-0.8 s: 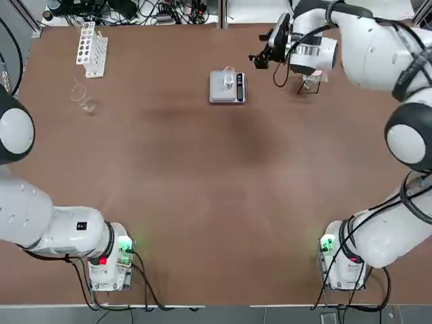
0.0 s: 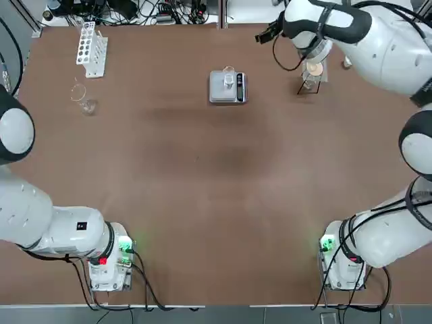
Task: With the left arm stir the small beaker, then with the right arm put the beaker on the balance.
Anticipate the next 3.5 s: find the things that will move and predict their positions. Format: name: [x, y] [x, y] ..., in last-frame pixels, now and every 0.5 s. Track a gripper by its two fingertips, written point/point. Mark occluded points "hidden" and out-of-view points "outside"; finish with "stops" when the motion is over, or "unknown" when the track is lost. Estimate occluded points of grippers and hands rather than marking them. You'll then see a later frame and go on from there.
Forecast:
right gripper: [257, 39]/[267, 28] [267, 33]/[282, 28] [301, 29]/[323, 32] [325, 23]/[349, 25] [349, 17]/[375, 19] [367, 11]/[394, 13] [374, 5]/[402, 8] [365, 15]/[391, 17]

